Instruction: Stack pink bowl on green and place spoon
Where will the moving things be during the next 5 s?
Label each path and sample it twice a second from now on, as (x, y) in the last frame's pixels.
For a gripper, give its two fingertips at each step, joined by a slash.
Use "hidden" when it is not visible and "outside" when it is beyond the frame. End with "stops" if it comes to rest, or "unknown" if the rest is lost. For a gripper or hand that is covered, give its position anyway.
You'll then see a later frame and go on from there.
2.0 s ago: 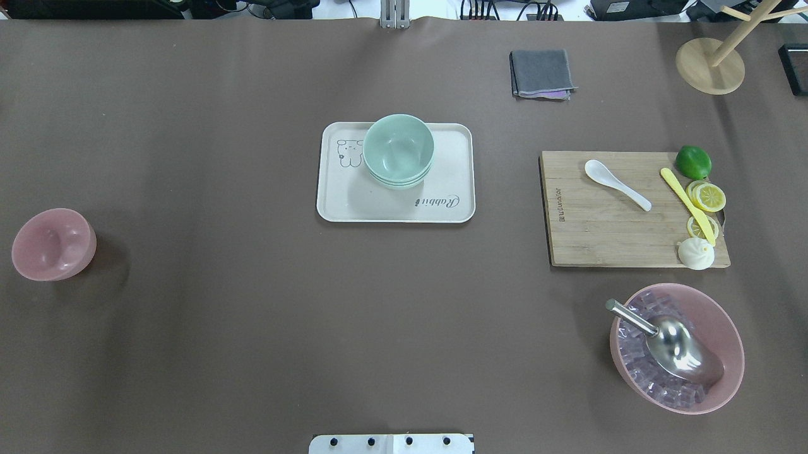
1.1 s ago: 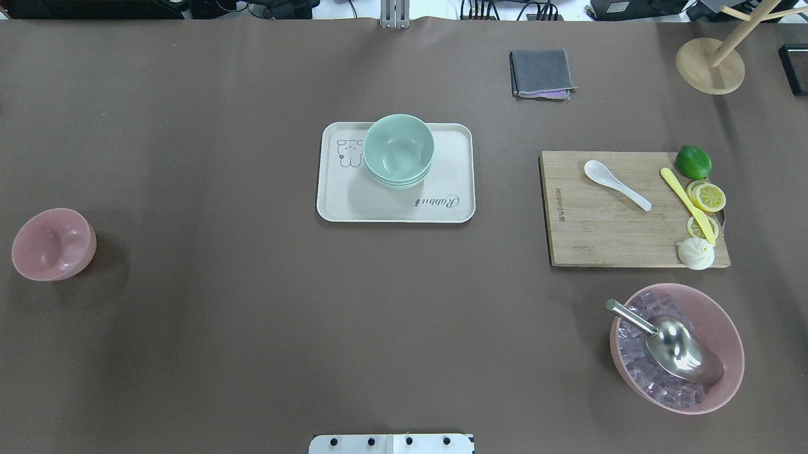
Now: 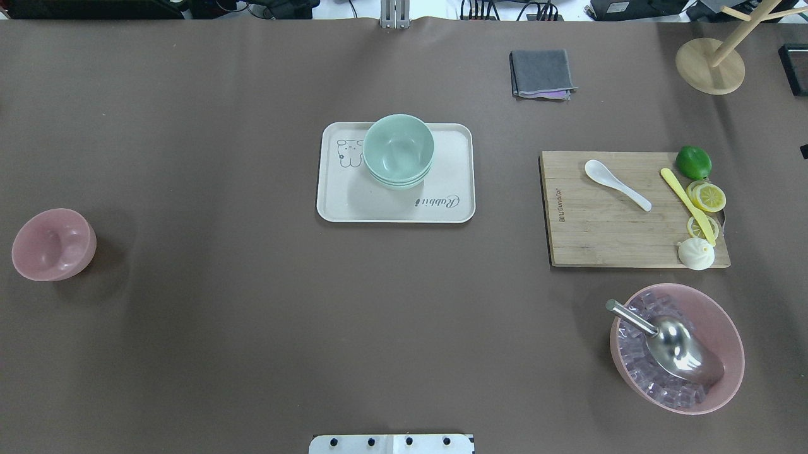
small pink bowl: (54, 245) (54, 245) (54, 245) (54, 245) (54, 245) (54, 245) (54, 245) (70, 231) (110, 208) (176, 176) (300, 160)
robot's left gripper: outside outside outside outside/(14, 248) (3, 237)/(21, 243) (12, 234)/(27, 239) (20, 234)/(32, 238) (32, 231)/(33, 231) (79, 187)/(80, 187) (197, 167)/(198, 167) (316, 174)/(317, 174)
robot's right gripper: outside (763, 158)/(805, 142) (739, 176)/(779, 159) (739, 180)/(778, 162) stops

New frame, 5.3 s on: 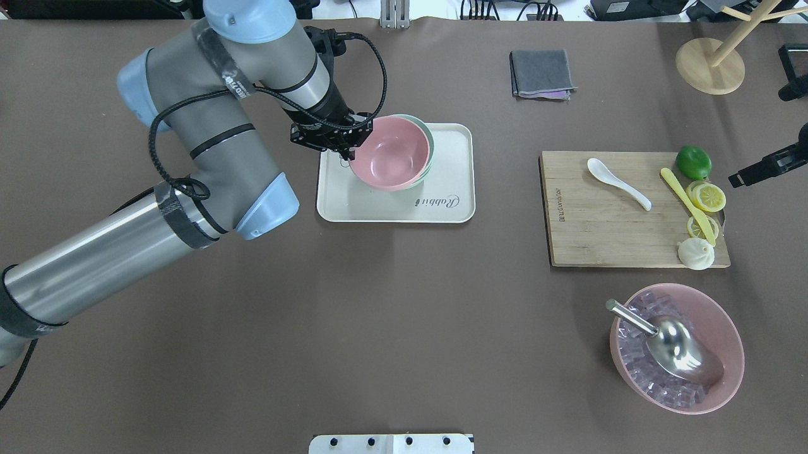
small pink bowl: (389, 153) (397, 142) (401, 141) stops
robot's left gripper: (348, 157)/(350, 157) (358, 144)/(360, 144) (364, 134)/(366, 134) (366, 141)/(368, 141) (369, 149)/(370, 149) (368, 150)/(370, 149) (367, 147)/(369, 147) (366, 145)/(367, 145) (366, 147)/(368, 146) (368, 146)/(370, 146) (340, 140)/(372, 138)

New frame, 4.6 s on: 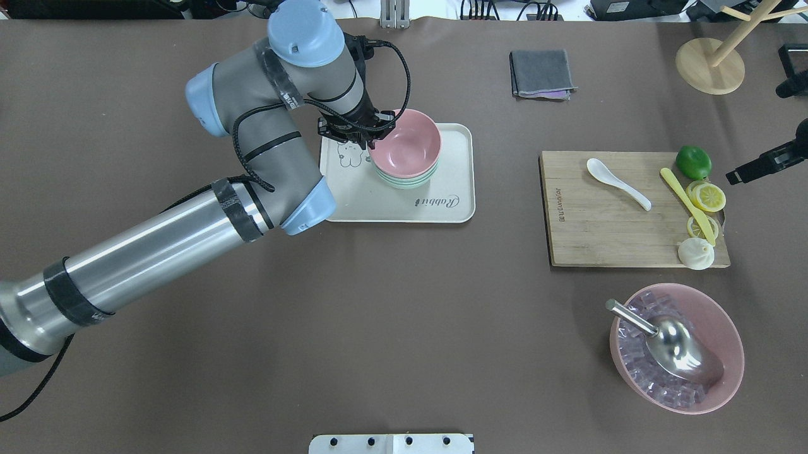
robot's left gripper: (364, 146)/(370, 146) (328, 135)/(370, 131) (242, 117)/(284, 116) (100, 108)/(138, 113) outside outside outside stops
robot's right gripper: (732, 179)/(771, 161) (732, 178)/(770, 161) (729, 179)/(767, 161) (718, 177)/(757, 160) (713, 175)/(753, 158) (691, 169)/(730, 150) (639, 191)/(674, 166) (613, 204)/(642, 178) (612, 202)/(635, 178) (617, 198)/(635, 180) (620, 198)/(636, 182)

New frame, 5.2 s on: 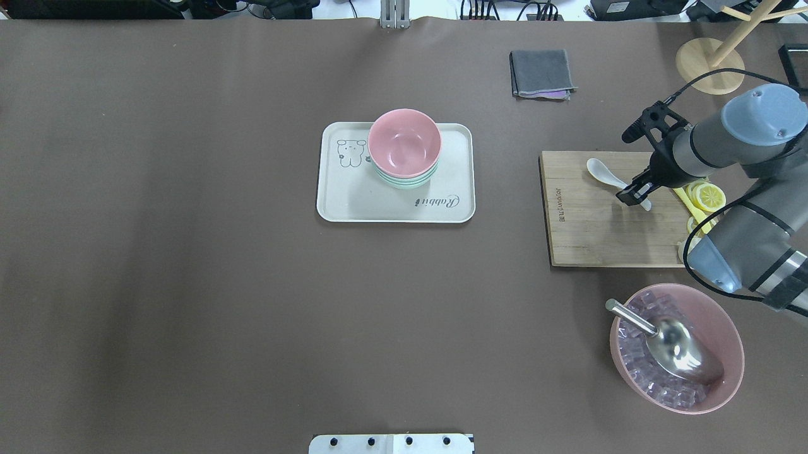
white soup spoon: (616, 183) (616, 182) (619, 178) (615, 158) (555, 139) (485, 146) hidden hidden hidden hidden hidden
robot's right gripper: (621, 198)/(636, 183) (623, 196)/(634, 187) (627, 191)/(633, 186) (625, 167)/(631, 163) (557, 148)/(565, 146) (457, 154)/(466, 154) (392, 160)/(401, 161) (400, 166)/(409, 166) (407, 164)/(416, 164) (411, 166)/(420, 166) (403, 167)/(435, 162)

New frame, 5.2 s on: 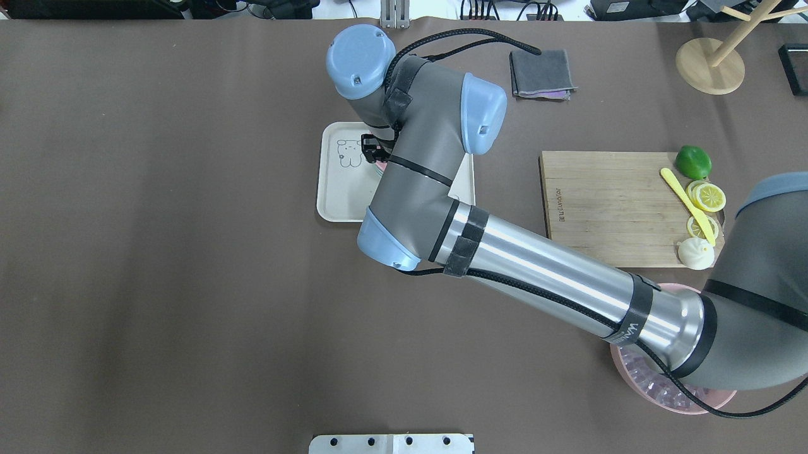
robot's right gripper: (399, 163)/(444, 157) (450, 144)/(498, 141) (555, 101)/(605, 101) (740, 84)/(794, 86) outside outside outside outside outside stops

